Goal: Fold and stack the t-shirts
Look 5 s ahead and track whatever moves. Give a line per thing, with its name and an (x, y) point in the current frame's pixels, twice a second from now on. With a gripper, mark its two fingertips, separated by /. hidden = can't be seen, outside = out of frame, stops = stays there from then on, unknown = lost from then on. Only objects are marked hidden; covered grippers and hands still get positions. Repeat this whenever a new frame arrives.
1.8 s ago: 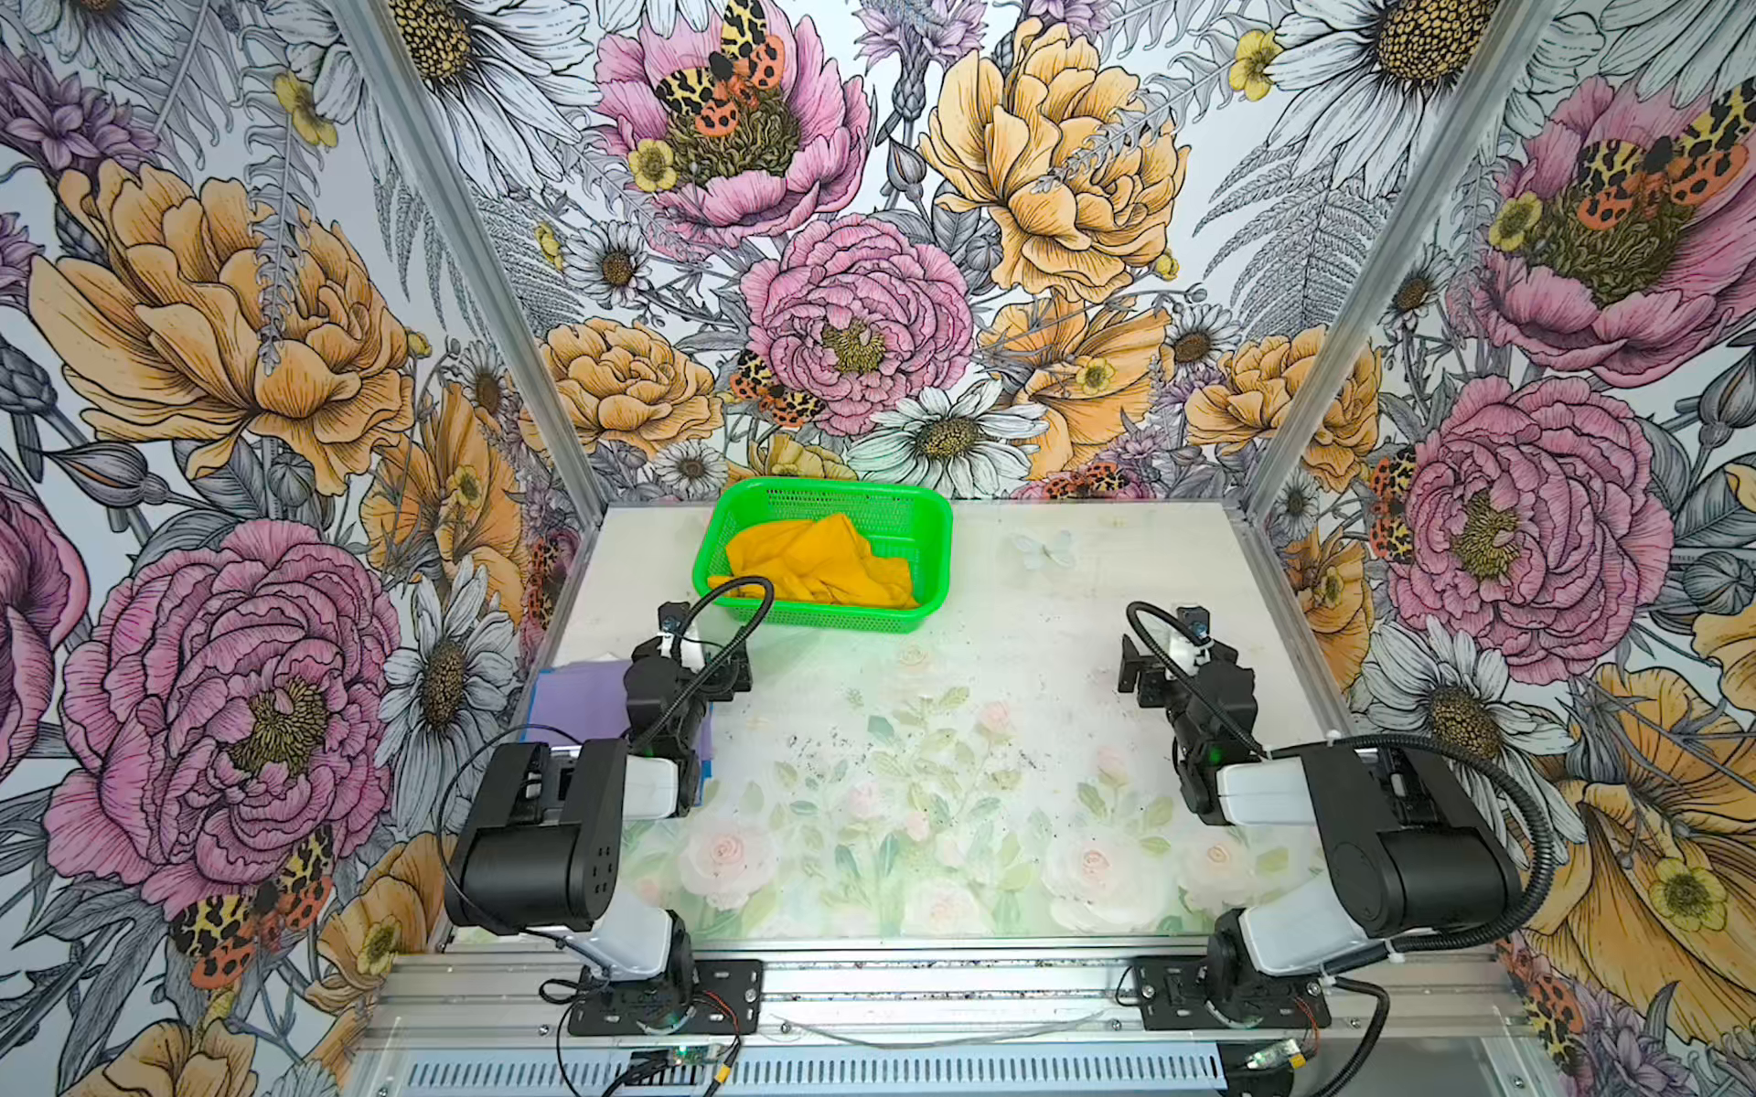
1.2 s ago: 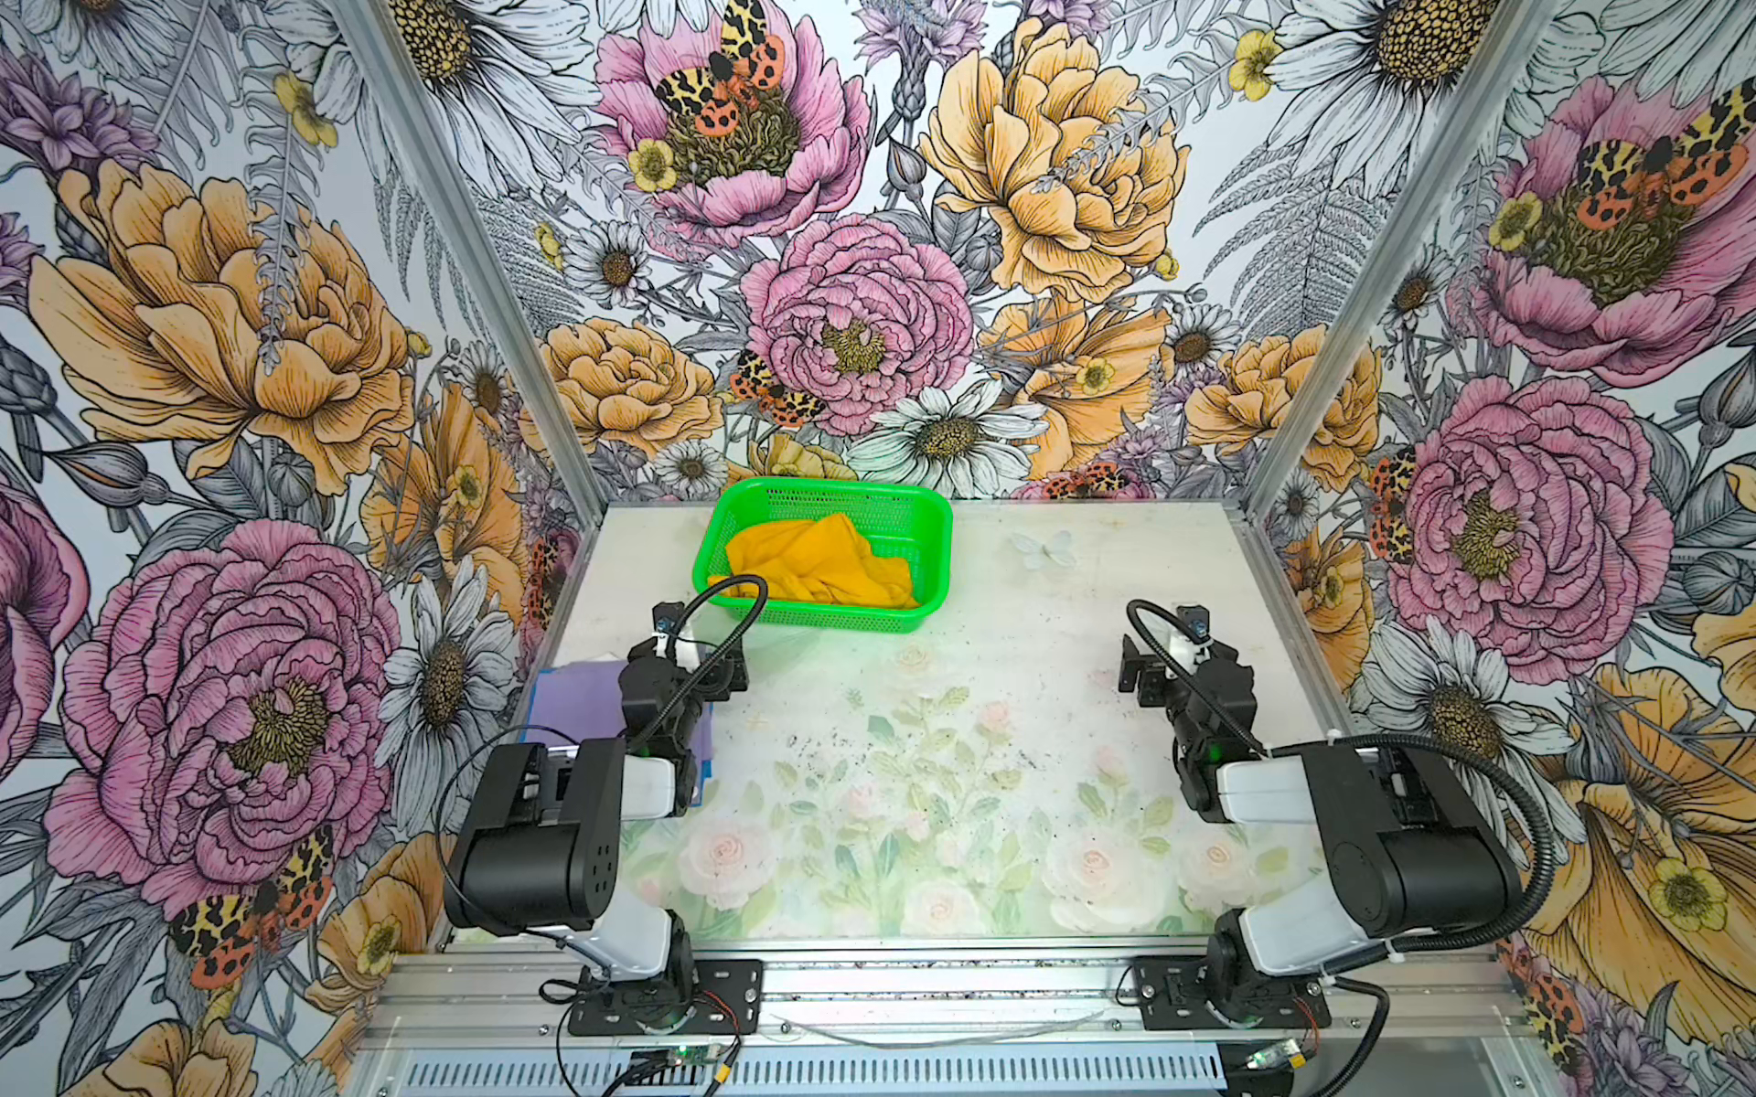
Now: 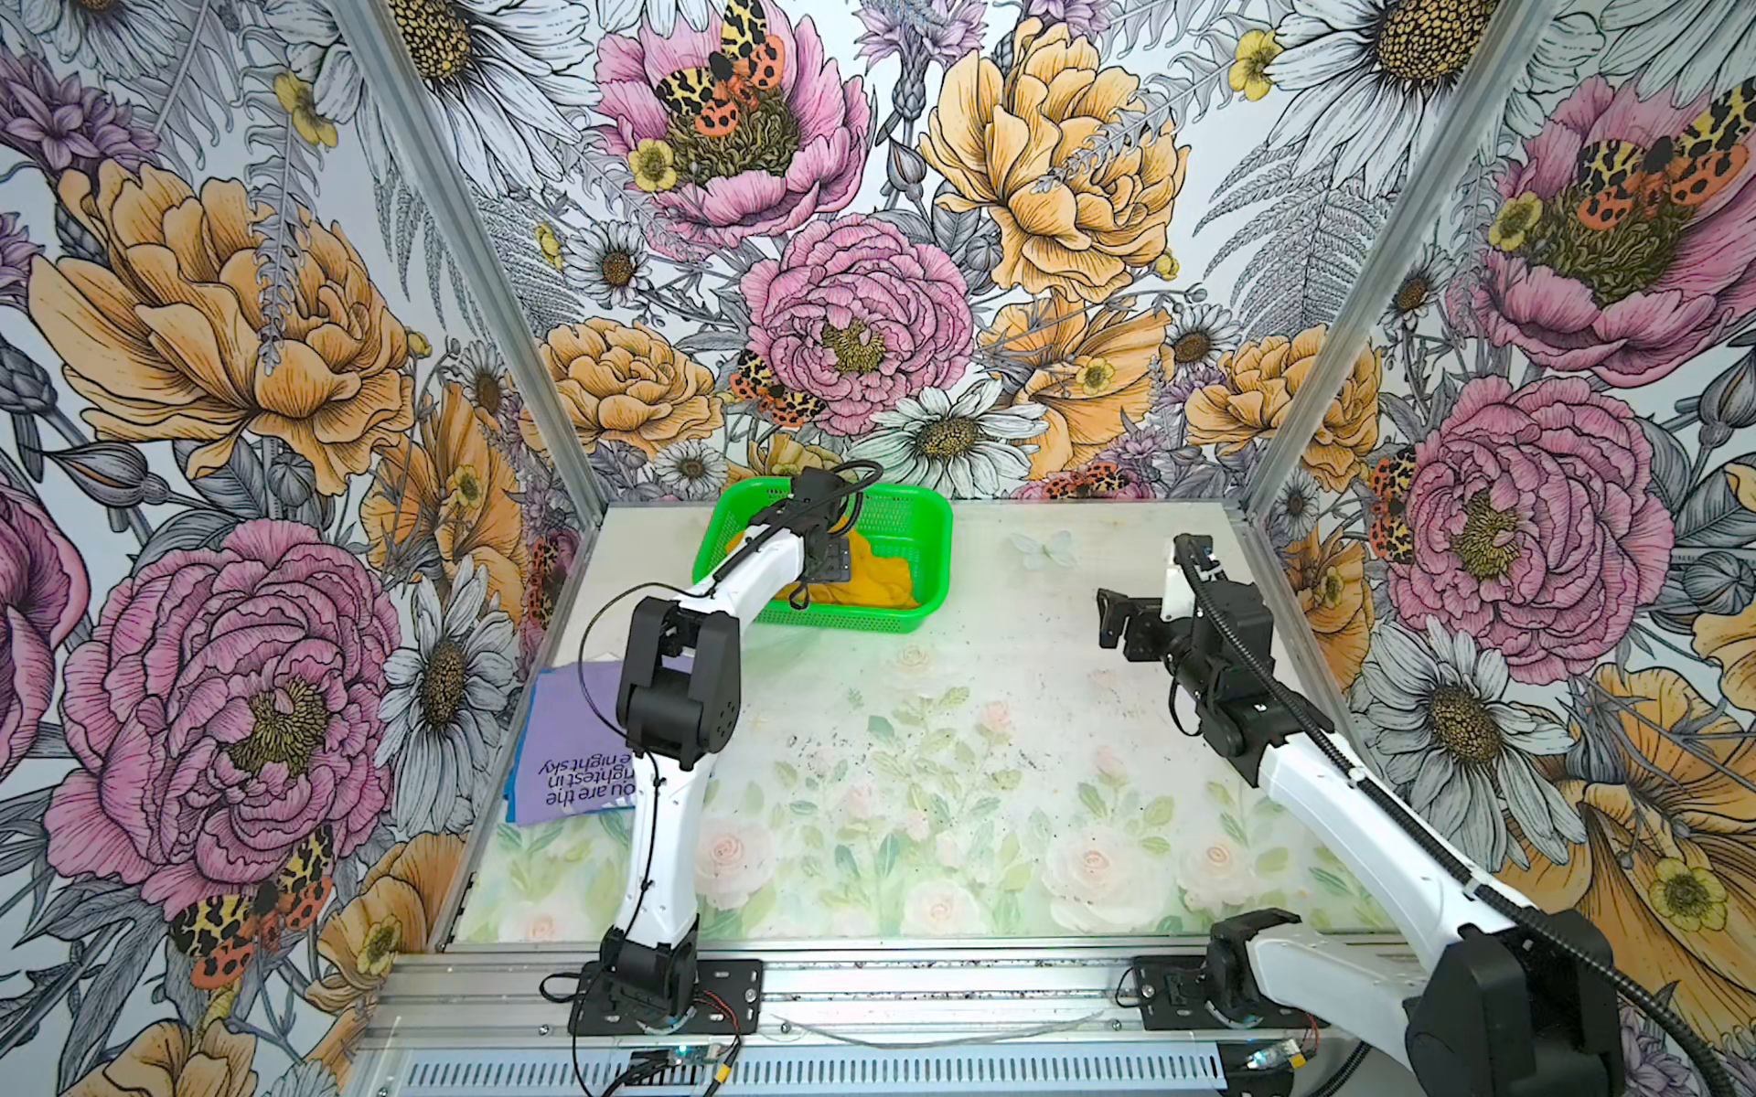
yellow t-shirt: (815, 562) (817, 558) (787, 584) (799, 633) (818, 724) (809, 806) (829, 835) (863, 826) (1001, 750) (978, 726) (952, 727)
green plastic basket: (823, 551) (823, 551) (823, 551) (918, 569) (1089, 611) (1163, 635) (1166, 634) (1160, 552) (1158, 529) stops
left gripper: (815, 568)/(842, 568) (793, 503)/(805, 505) (730, 481)/(737, 487) (705, 473)/(711, 483) (717, 486)/(722, 497) (737, 543)/(741, 554) (819, 614)/(822, 625) (961, 611)/(962, 622) (1029, 502)/(1031, 513) (834, 530)/(857, 553) (810, 554)/(834, 584)
right gripper: (1100, 592)/(1103, 642) (972, 586)/(986, 624) (907, 565)/(917, 594) (963, 560)/(969, 584) (1083, 564)/(1085, 592) (1123, 638)/(1117, 677) (1116, 752)/(1107, 798) (1081, 606)/(1073, 642) (1175, 565)/(1161, 600) (1144, 621)/(1132, 661) (1126, 668)/(1115, 706)

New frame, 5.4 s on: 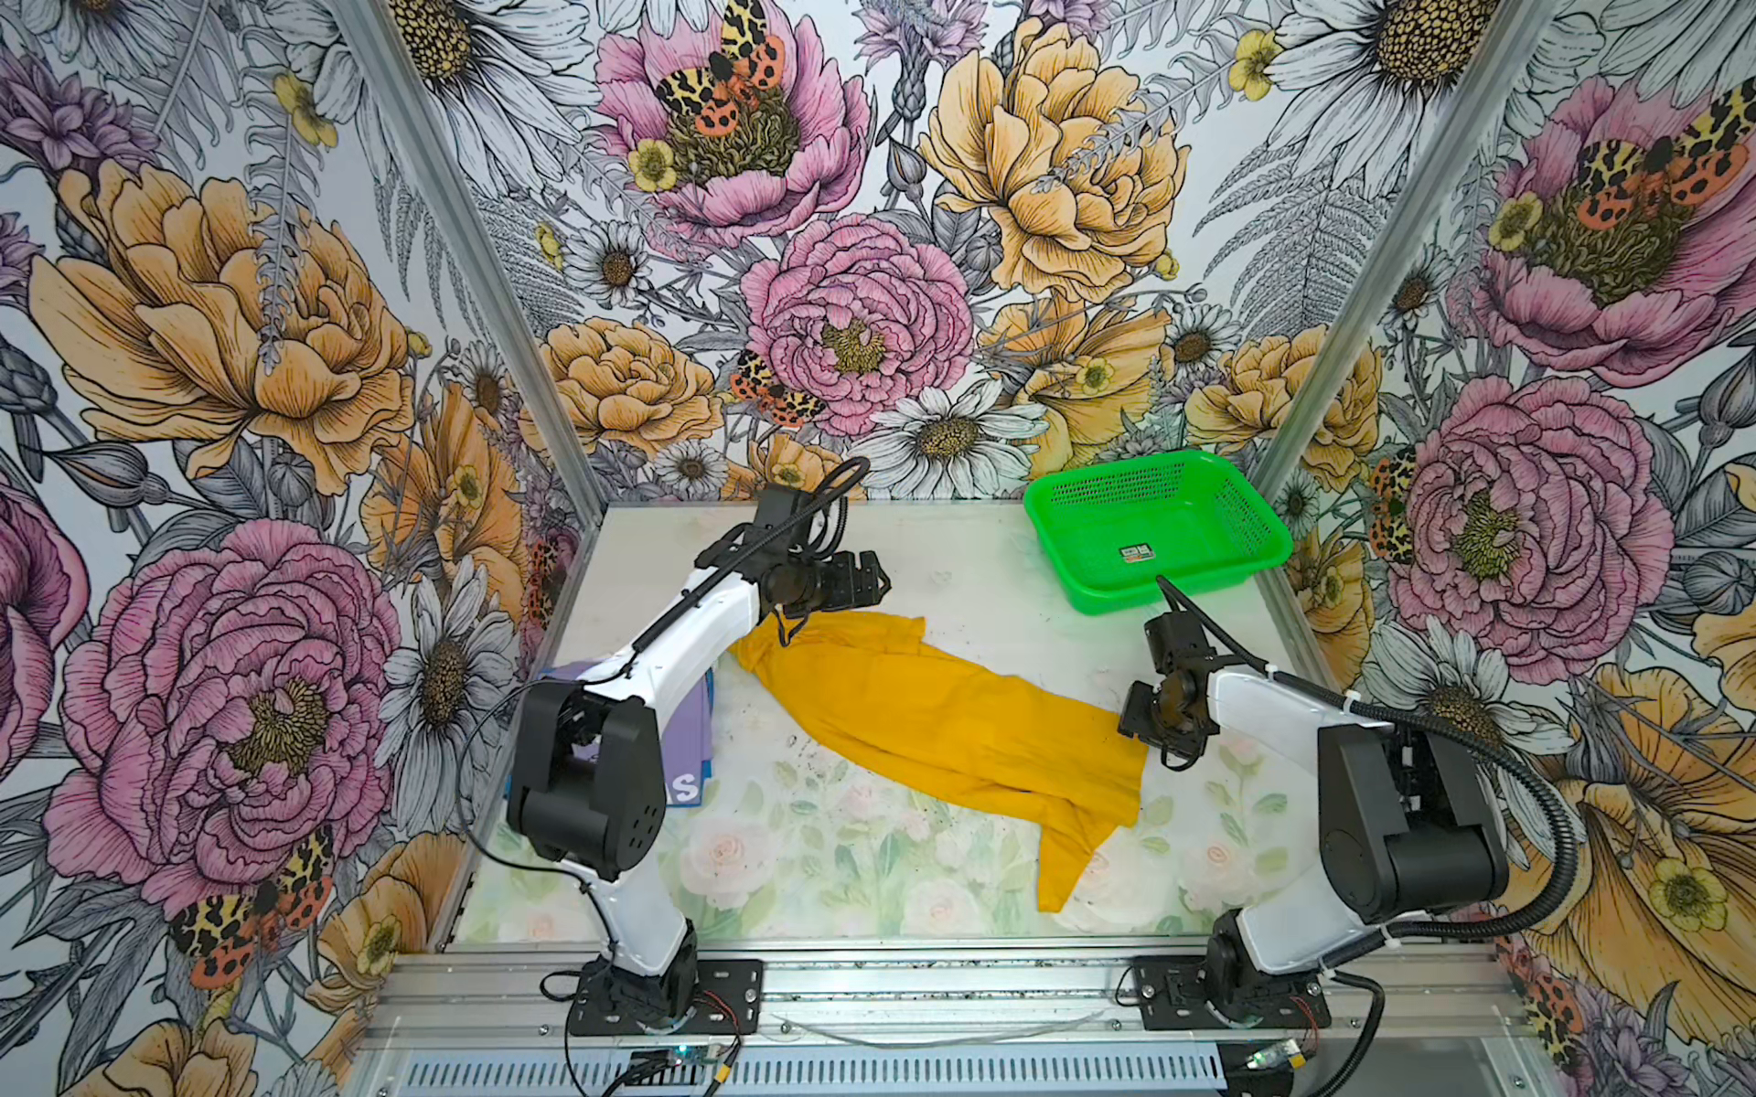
yellow t-shirt: (952, 727) (952, 727) (952, 727) (952, 722) (958, 642) (931, 540) (915, 602) (933, 556) (925, 560) (925, 681) (941, 719)
left gripper: (870, 554)/(886, 587) (908, 570)/(916, 601) (916, 606)/(922, 625) (907, 597)/(913, 603) (796, 456)/(803, 463) (595, 336)/(602, 345) (562, 352)/(571, 363) (599, 350)/(605, 361) (640, 490)/(646, 500) (712, 720)/(717, 730) (747, 707)/(758, 719)
right gripper: (1133, 699)/(1122, 732) (1133, 688)/(1122, 721) (1133, 691)/(1125, 721) (1132, 687)/(1127, 700) (1145, 567)/(1142, 578) (1226, 453)/(1224, 463) (1274, 458)/(1271, 469) (1252, 445)/(1249, 456) (1223, 548)/(1220, 559) (1186, 744)/(1182, 756) (1181, 774)/(1172, 793)

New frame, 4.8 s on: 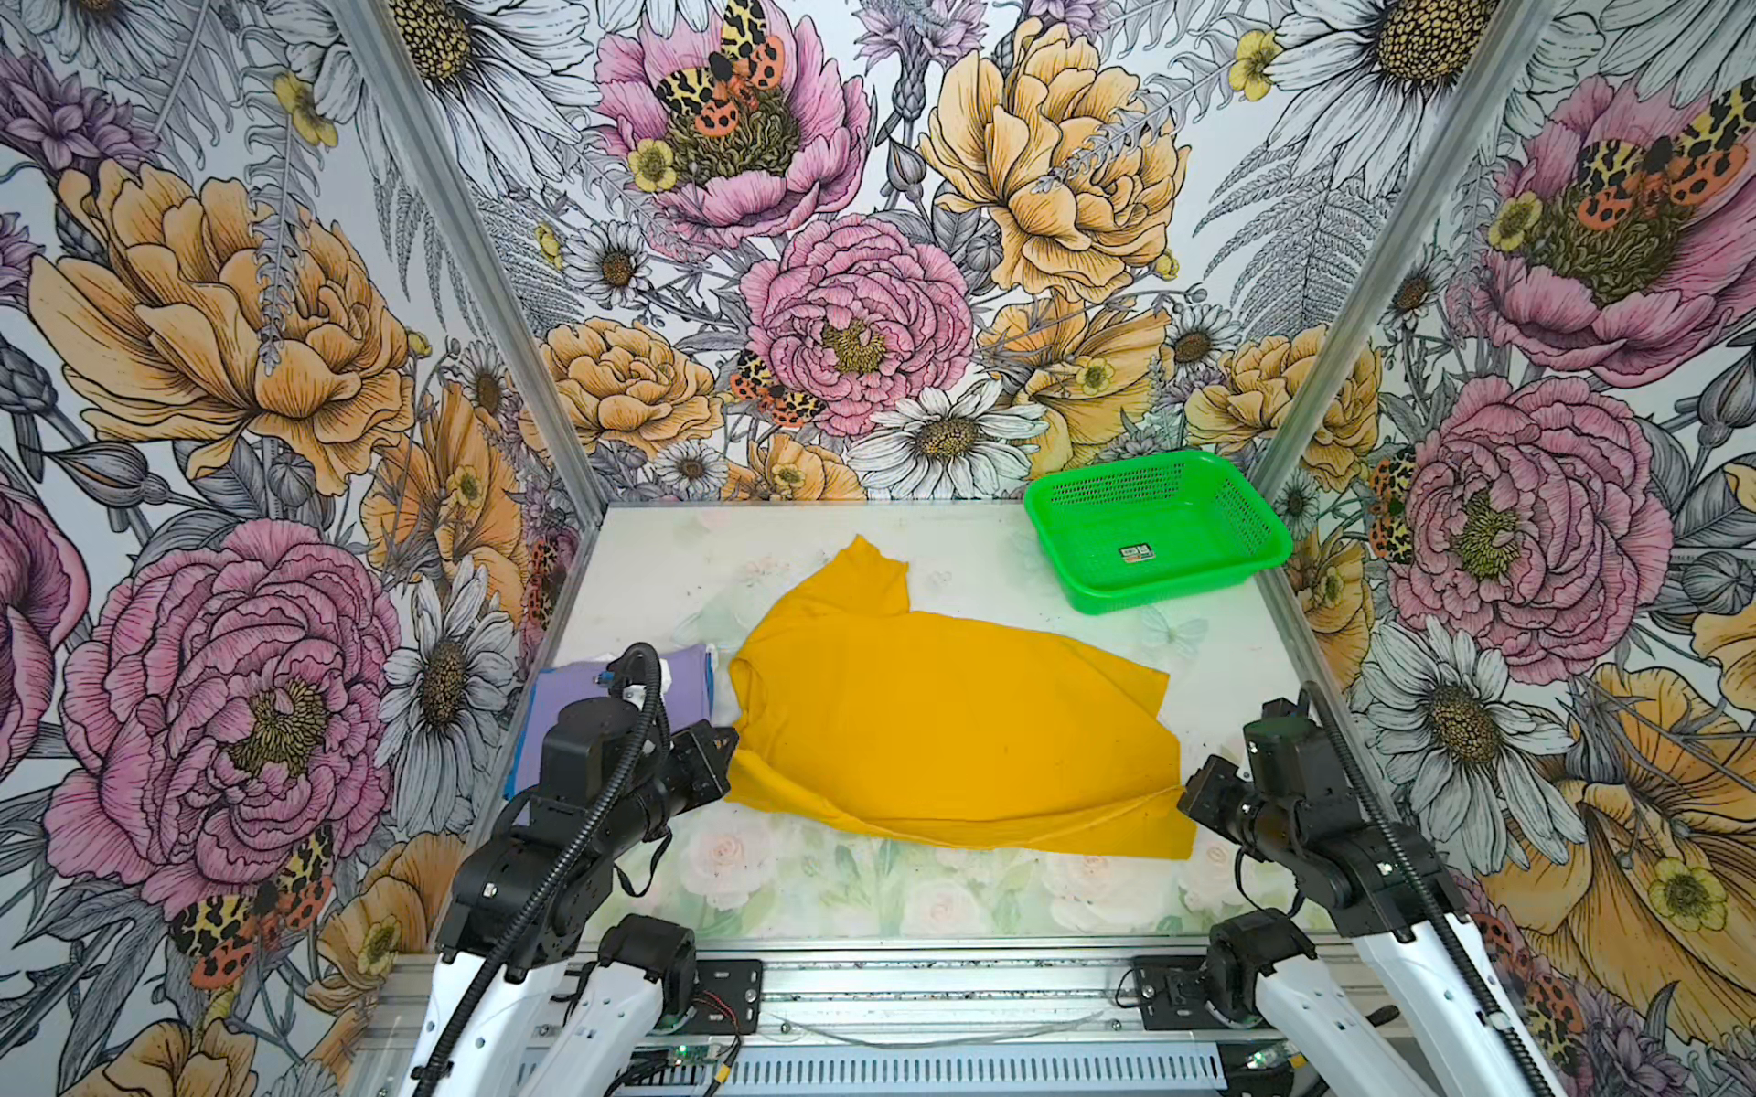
yellow t-shirt: (941, 719) (941, 721) (941, 719) (950, 690) (956, 681) (953, 678) (948, 680) (936, 656) (905, 713) (949, 713) (947, 524)
left gripper: (730, 735)/(735, 746) (773, 664)/(792, 680) (808, 700)/(828, 704) (863, 724)/(874, 728) (849, 694)/(857, 699) (783, 738)/(789, 748) (753, 719)/(758, 730) (593, 508)/(601, 519) (524, 398)/(532, 409) (782, 444)/(790, 453) (620, 436)/(628, 444)
right gripper: (1188, 790)/(1182, 804) (1170, 751)/(1155, 778) (1127, 728)/(1117, 747) (1108, 643)/(1102, 655) (1154, 625)/(1148, 636) (1208, 687)/(1202, 698) (1240, 680)/(1235, 691) (1353, 534)/(1348, 545) (1331, 488)/(1325, 499) (1218, 494)/(1213, 505) (1295, 521)/(1292, 532)

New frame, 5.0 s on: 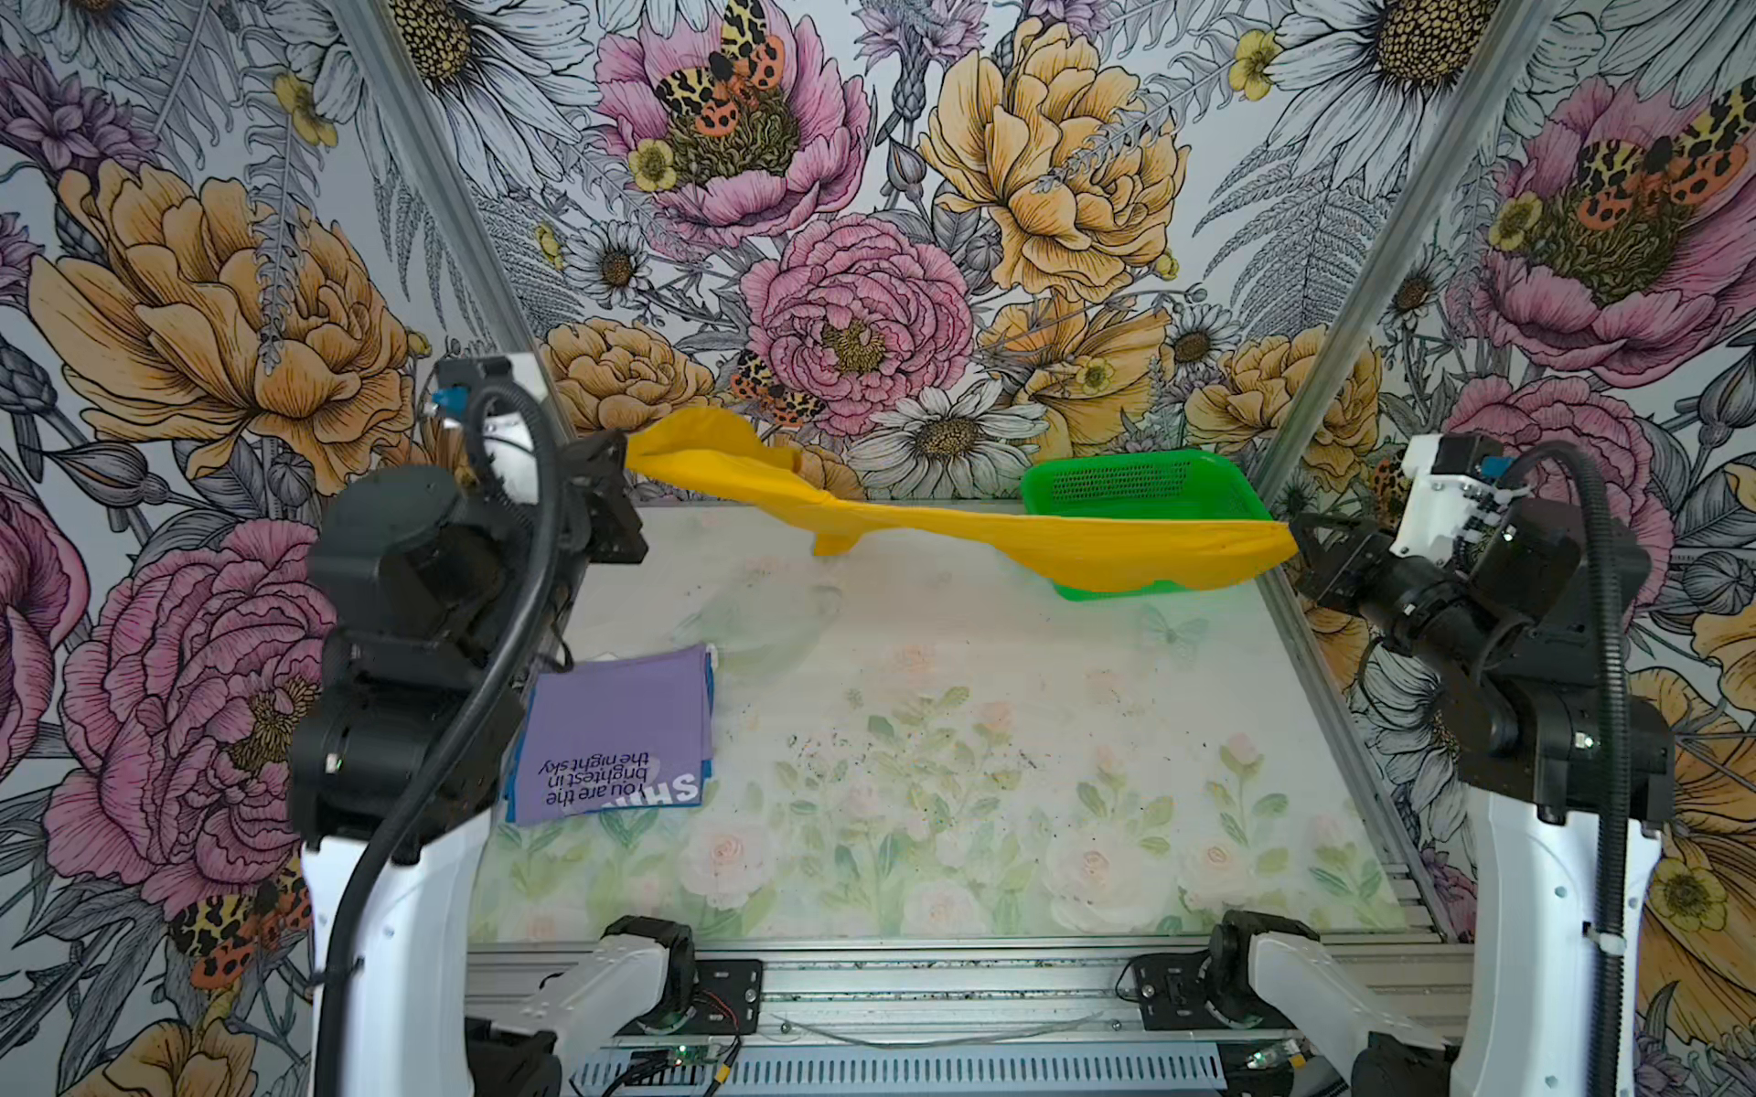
yellow t-shirt: (947, 524) (948, 634) (955, 696) (968, 687) (992, 671) (962, 724) (908, 818) (972, 848) (967, 809) (973, 768) (974, 764)
left gripper: (620, 436)/(628, 444) (697, 626)/(705, 635) (766, 727)/(774, 735) (822, 693)/(830, 701) (729, 612)/(737, 620) (506, 513)/(515, 523) (435, 468)/(445, 478) (786, 535)/(795, 542) (848, 553)/(856, 558) (848, 533)/(856, 539) (817, 564)/(825, 570)
right gripper: (1295, 521)/(1292, 532) (1242, 677)/(1237, 688) (1219, 754)/(1214, 765) (1243, 711)/(1237, 722) (1318, 647)/(1312, 658) (1422, 603)/(1416, 614) (1431, 600)/(1423, 611) (1217, 619)/(1211, 630) (1178, 611)/(1173, 622) (1184, 593)/(1179, 604) (1202, 635)/(1196, 646)

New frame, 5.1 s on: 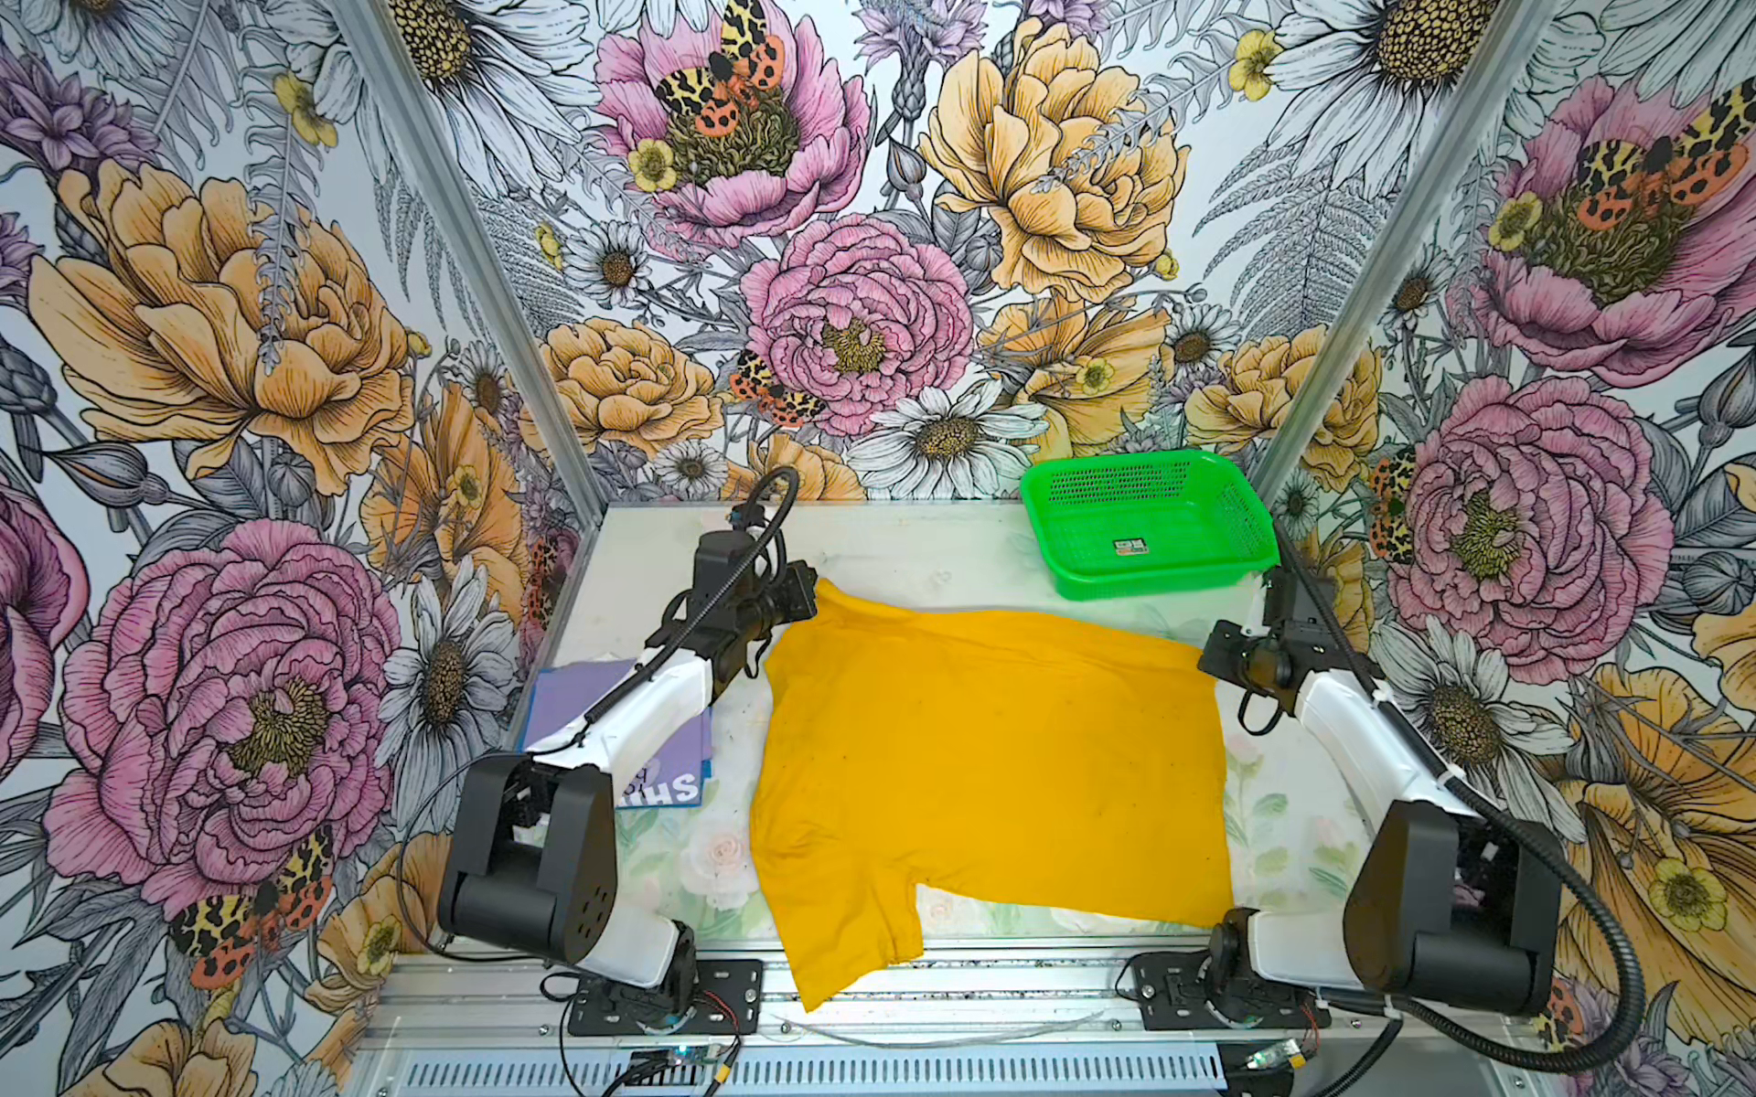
left gripper: (807, 576)/(815, 581) (802, 666)/(810, 674) (795, 703)/(806, 716) (798, 629)/(820, 659) (775, 619)/(794, 651) (769, 613)/(785, 643) (759, 606)/(774, 636) (749, 600)/(764, 630) (756, 598)/(772, 628) (772, 598)/(791, 628) (786, 593)/(805, 626)
right gripper: (1207, 650)/(1202, 661) (1214, 696)/(1208, 707) (1211, 708)/(1202, 724) (1217, 644)/(1194, 682) (1234, 654)/(1209, 691) (1242, 644)/(1215, 685) (1240, 631)/(1211, 671) (1238, 619)/(1208, 657) (1229, 625)/(1203, 665) (1217, 642)/(1197, 683) (1235, 614)/(1213, 652)

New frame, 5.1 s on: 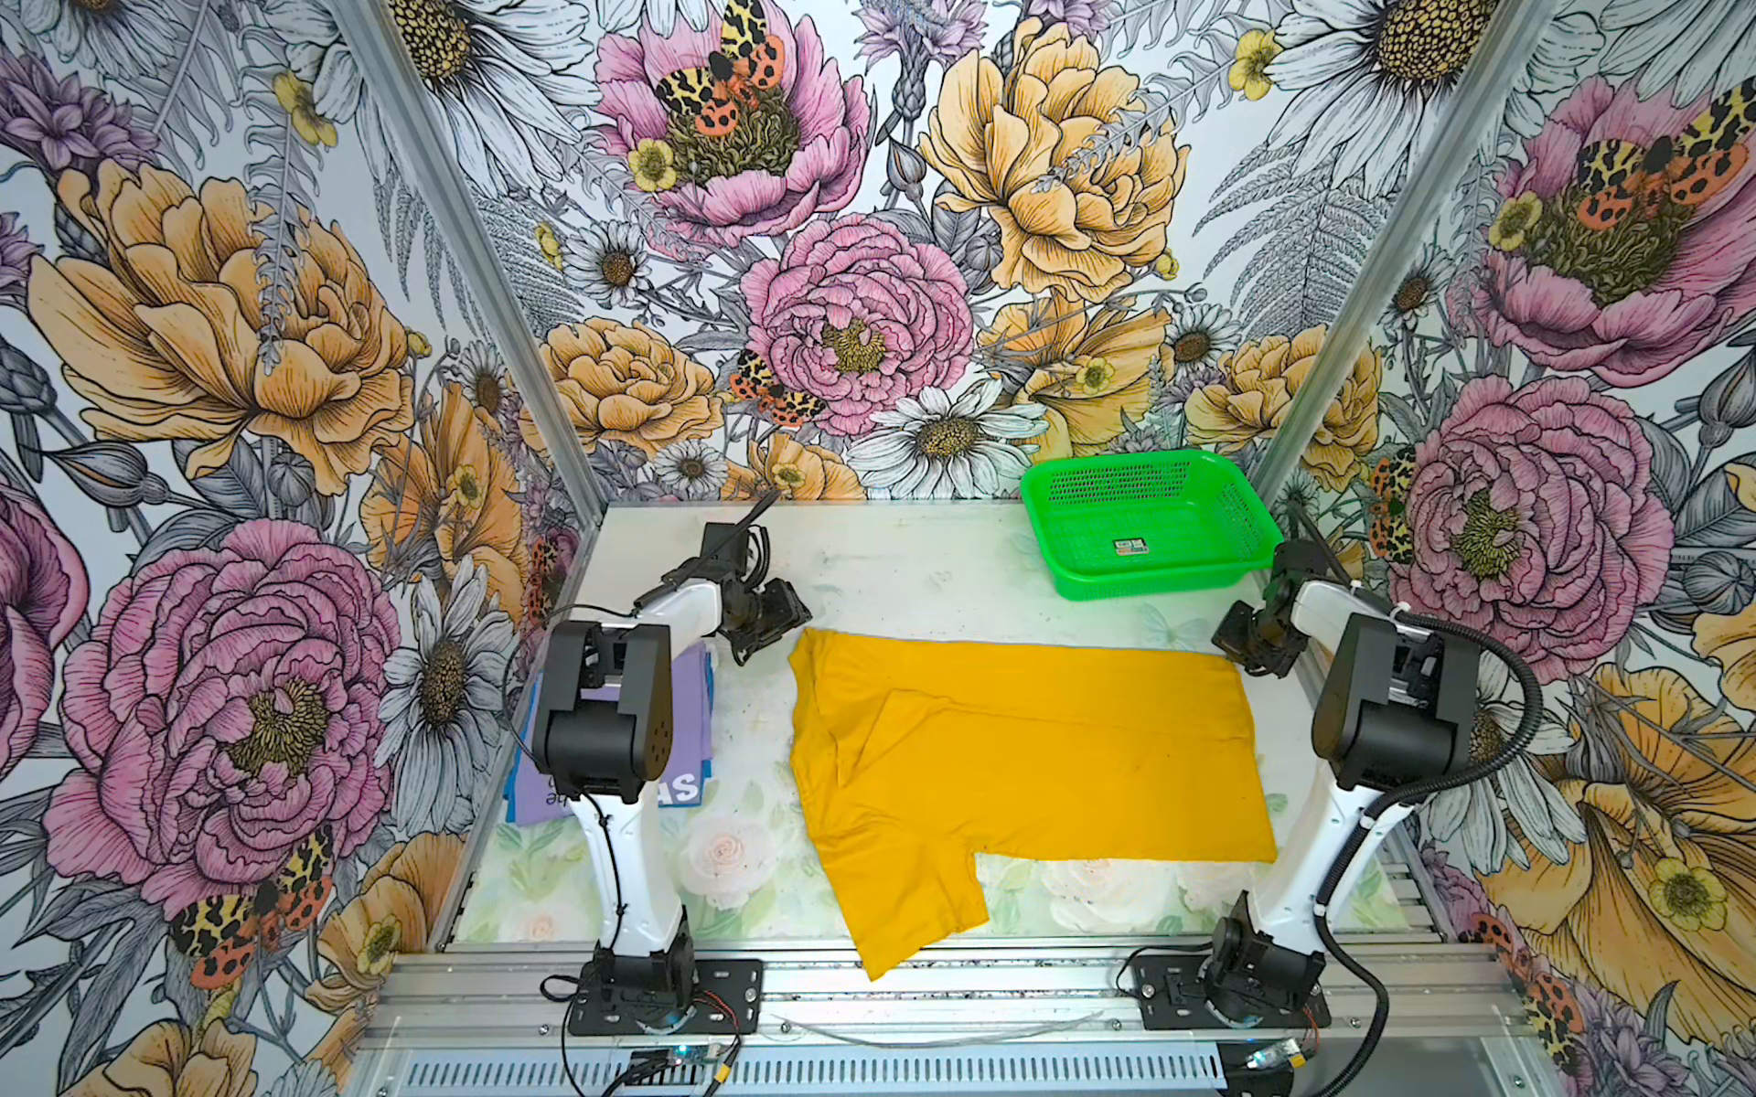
yellow t-shirt: (1007, 765) (1007, 765) (1006, 765) (1004, 765) (985, 740) stops
left gripper: (787, 592)/(807, 625) (804, 601)/(818, 634) (792, 601)/(805, 632) (779, 601)/(793, 631) (776, 578)/(793, 609) (780, 634)/(804, 673) (814, 759)/(830, 804) (837, 820)/(842, 863) (812, 817)/(821, 854) (811, 855)/(827, 893) (809, 872)/(823, 908)
right gripper: (1237, 609)/(1216, 647) (1235, 612)/(1213, 650) (1235, 614)/(1213, 651) (1235, 617)/(1213, 653) (1228, 600)/(1204, 636) (1161, 617)/(1145, 659) (1067, 697)/(1061, 744) (1057, 730)/(1054, 781) (1073, 726)/(1069, 778) (1124, 711)/(1112, 761) (1172, 719)/(1150, 765)

